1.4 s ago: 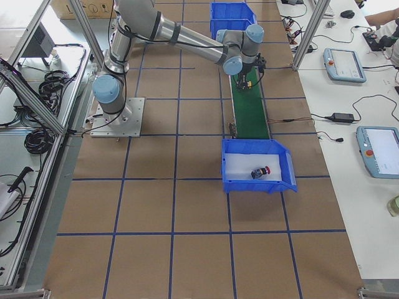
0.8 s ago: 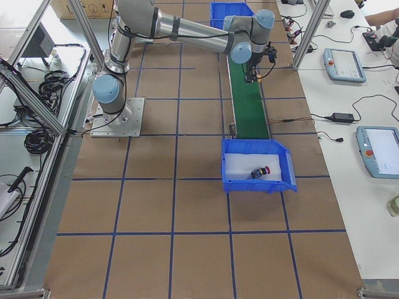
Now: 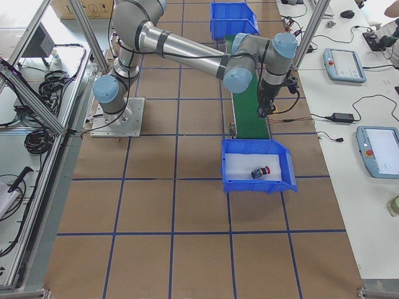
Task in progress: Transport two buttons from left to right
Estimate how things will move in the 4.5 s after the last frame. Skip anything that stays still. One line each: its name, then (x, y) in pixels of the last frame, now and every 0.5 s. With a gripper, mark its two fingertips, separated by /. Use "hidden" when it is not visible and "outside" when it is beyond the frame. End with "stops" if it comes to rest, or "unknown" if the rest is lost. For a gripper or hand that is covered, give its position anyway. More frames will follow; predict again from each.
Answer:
yellow-capped push button: (267, 110) (264, 144) (260, 159) (257, 162) (254, 166) stops
robot's right gripper: (260, 110)/(263, 117) (257, 147)/(260, 155) (253, 159)/(256, 167) (251, 160)/(254, 168) (250, 160)/(253, 170) (254, 148)/(258, 160) (251, 104)/(256, 117) (237, 59)/(241, 72) (219, 44)/(221, 57) (222, 42)/(223, 54)

